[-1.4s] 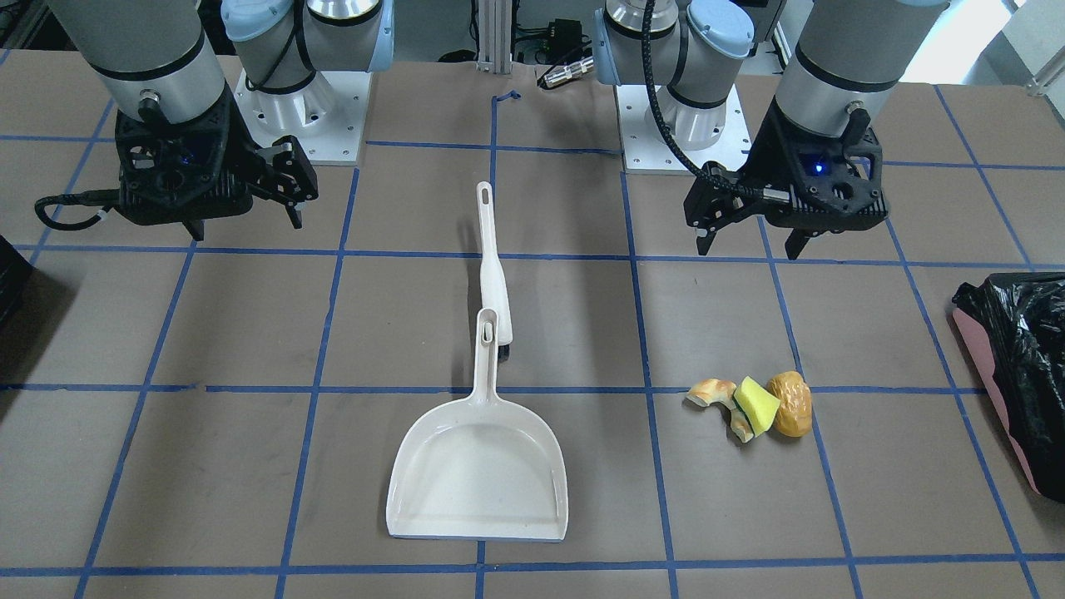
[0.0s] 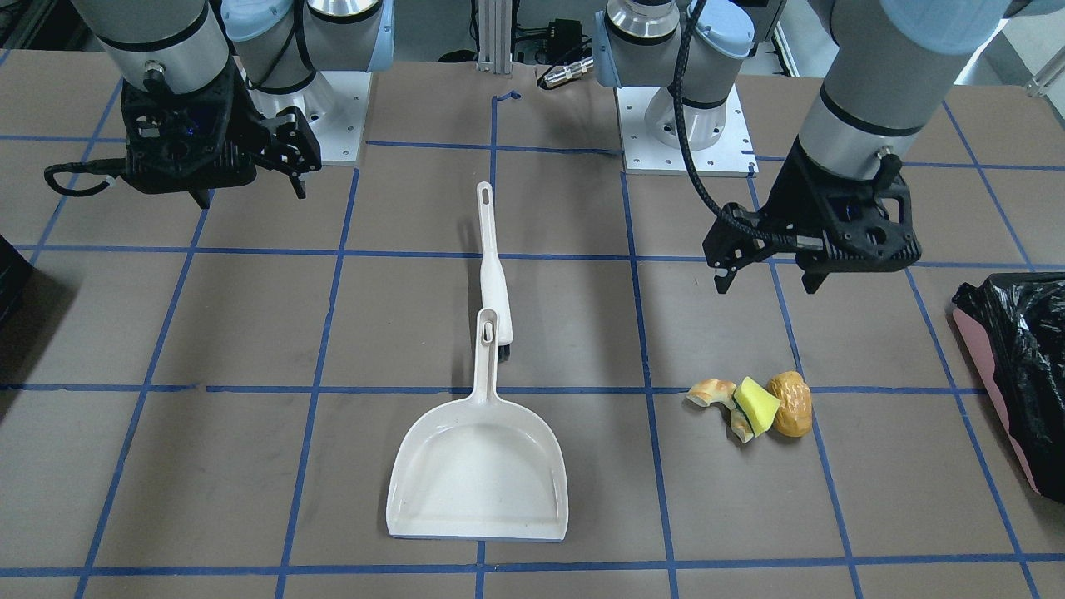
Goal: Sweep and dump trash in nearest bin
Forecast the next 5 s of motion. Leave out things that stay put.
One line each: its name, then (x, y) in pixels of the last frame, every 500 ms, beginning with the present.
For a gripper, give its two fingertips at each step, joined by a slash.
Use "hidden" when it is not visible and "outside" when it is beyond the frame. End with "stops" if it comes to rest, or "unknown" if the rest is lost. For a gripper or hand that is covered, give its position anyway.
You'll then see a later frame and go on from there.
white hand brush: (493, 273) (493, 273) (493, 273) (493, 273) hidden hidden hidden hidden hidden hidden (516, 295)
white dustpan: (478, 456) (478, 456) (478, 456) (478, 456) (478, 456) (473, 457) (466, 458) (458, 459) (559, 471) (696, 487) (833, 502)
robot's left gripper: (800, 286)/(720, 286) (768, 360)/(686, 361) (644, 400)/(562, 399) (550, 403)/(476, 394) (524, 378)/(459, 367) (513, 357)/(451, 345) (510, 347)/(456, 336) (497, 345)/(471, 339) (507, 360)/(484, 355) (650, 407)/(623, 399) (885, 381)/(858, 367)
robot's right gripper: (299, 195)/(210, 204) (329, 142)/(246, 149) (424, 119)/(351, 125) (482, 156)/(419, 161) (513, 193)/(456, 198) (510, 216)/(458, 219) (508, 223)/(460, 226) (506, 225)/(467, 227) (495, 229)/(480, 229) (496, 231)/(481, 232) (510, 231)/(493, 232)

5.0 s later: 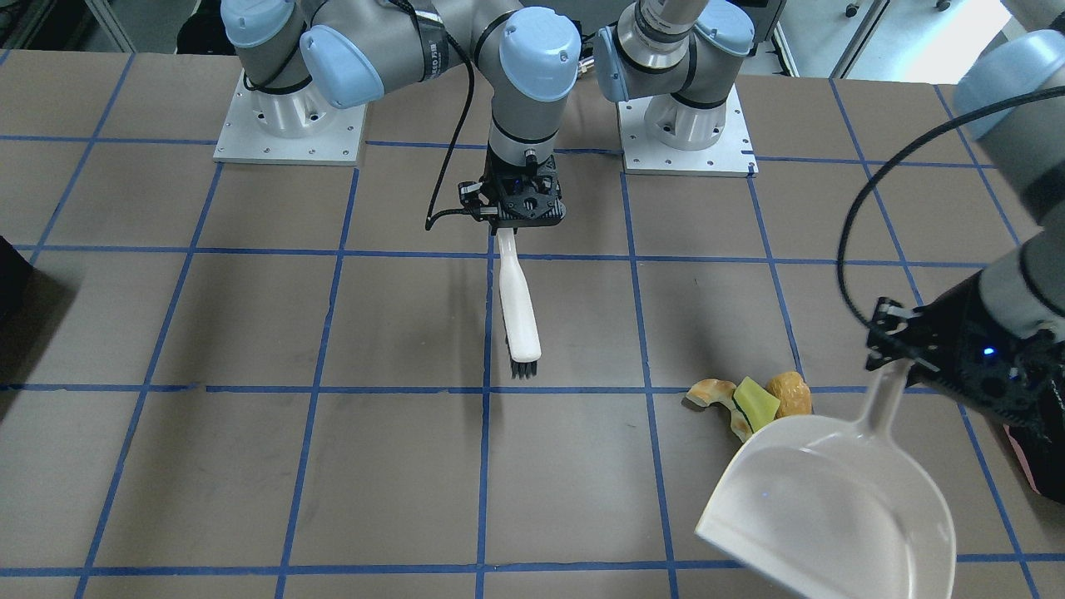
white hand brush: (516, 295) (562, 318) (608, 342) (654, 366) (681, 366) (707, 364) (732, 364) (757, 363) (778, 359) (794, 352) (810, 345)
white dustpan: (837, 503) (860, 470) (884, 438) (907, 406) (893, 407) (877, 409) stops
brown potato: (790, 403) (790, 403) (790, 403) (790, 403) (790, 403) (790, 403) (800, 401) (810, 399) (822, 398) (837, 399) (851, 399)
yellow-green sponge: (757, 404) (757, 404) (757, 404) (757, 404) (758, 408) (759, 413) (769, 425) (780, 438) (788, 443) (794, 442) (800, 440)
curved croissant: (722, 404) (722, 404) (722, 404) (722, 404) (732, 408) (742, 411) (754, 419) (766, 428) (777, 432) (786, 432) (796, 431)
robot's left gripper: (892, 379)/(864, 365) (1049, 340)/(1026, 319) (1057, 360)/(1042, 338) (1032, 379)/(1020, 358) (1016, 401)/(1007, 379) (999, 411)/(992, 388) (995, 413)/(988, 390) stops
robot's right gripper: (511, 232)/(494, 232) (541, 251)/(523, 251) (584, 272)/(567, 272) (651, 293)/(634, 293) (674, 292)/(658, 292) (708, 296)/(692, 295) (735, 289)/(719, 288) (763, 288)/(746, 288) (786, 292)/(769, 292) (838, 279)/(820, 279) (840, 265)/(821, 265)

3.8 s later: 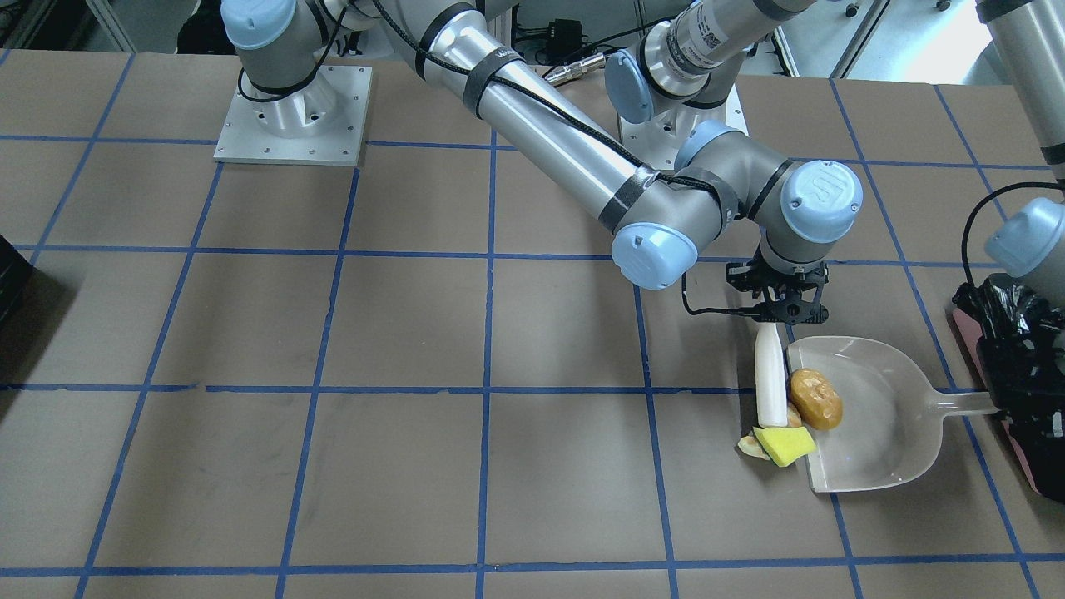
white hand brush: (770, 363) (787, 356) (803, 348) (807, 353) (766, 401) (758, 423) (785, 416) (821, 399) (855, 378) (844, 358) (764, 350)
brown potato: (815, 398) (830, 398) (844, 399) (855, 400) (855, 401) (855, 401) (859, 399) (866, 395) (867, 393) (862, 397) (858, 402)
yellow-green sponge: (785, 444) (791, 442) (797, 441) (802, 439) (802, 439) (804, 438) (821, 437) (857, 435) (883, 436) (894, 441) (894, 448)
curved croissant: (772, 433) (782, 432) (791, 431) (799, 431) (801, 431) (805, 432) (815, 436) (831, 444) (839, 448) (839, 449) (834, 454)
robot's right gripper: (770, 295)/(754, 294) (815, 285)/(797, 285) (852, 270)/(833, 270) (815, 276)/(796, 276) (770, 331)/(751, 329) (757, 349)/(739, 348) (782, 342)/(764, 341) (821, 323)/(803, 322) (866, 292)/(846, 294) (856, 264)/(836, 266) (781, 261)/(760, 261)

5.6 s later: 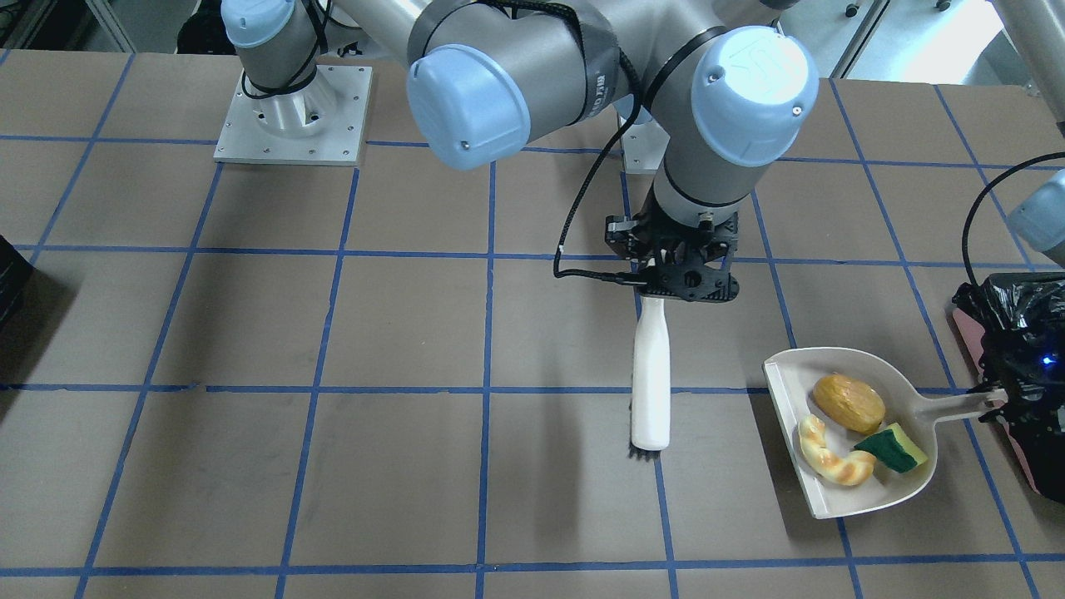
white hand brush: (651, 366) (574, 350) (498, 333) (495, 319) (510, 306) (506, 306) (501, 307) stops
white dustpan: (860, 426) (951, 383) (1041, 341) hidden hidden hidden hidden hidden hidden hidden (1031, 432)
brown potato: (849, 401) (943, 366) (1037, 331) hidden hidden hidden hidden hidden hidden hidden hidden
robot's left gripper: (982, 419)/(971, 397) (1063, 374)/(1046, 352) outside outside outside outside outside outside outside outside outside
robot's right gripper: (665, 268)/(644, 266) (546, 255)/(526, 253) (499, 262)/(482, 261) (501, 253)/(485, 253) (511, 245)/(495, 245) (506, 245)/(491, 245) (498, 245)/(482, 245) (489, 246)/(473, 246) (491, 246)/(475, 246) (492, 247)/(477, 247) (504, 248)/(465, 249)

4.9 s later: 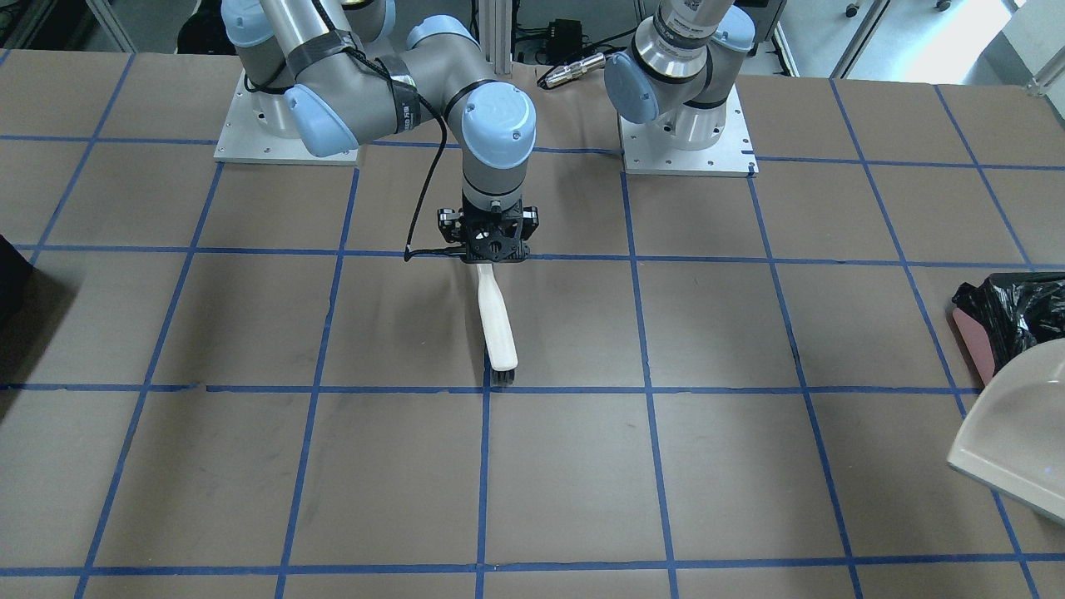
white dustpan: (1045, 423) (987, 460) (925, 496) (784, 490) (644, 484) (531, 478) (492, 474) (471, 473) stops
robot's left gripper: outside outside/(1041, 319) (949, 345)/(914, 337) (757, 358)/(727, 354) (644, 354)/(617, 351) (545, 350)/(520, 347) (506, 356)/(482, 353) (497, 361)/(474, 359) (494, 360)/(468, 357) (518, 351)/(454, 344) (585, 358)/(516, 357)
robot's right gripper: (500, 248)/(469, 249) (515, 247)/(457, 250) (483, 234)/(419, 240) (372, 232)/(296, 242) (247, 221)/(155, 225) (244, 207)/(151, 211) (278, 214)/(190, 222) (300, 215)/(212, 220) (300, 217)/(212, 222) (319, 215)/(234, 223) (326, 216)/(242, 223)

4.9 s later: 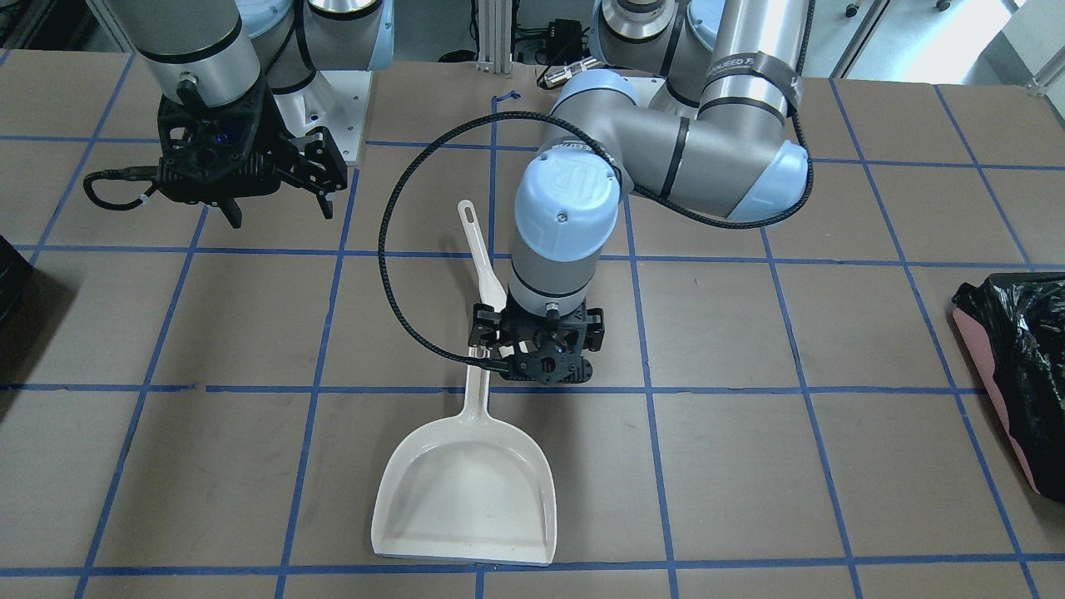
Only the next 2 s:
robot's left gripper: (564, 355)/(495, 353) (684, 360)/(611, 360) (800, 282)/(720, 283) (786, 238)/(706, 236) (789, 236)/(709, 234)

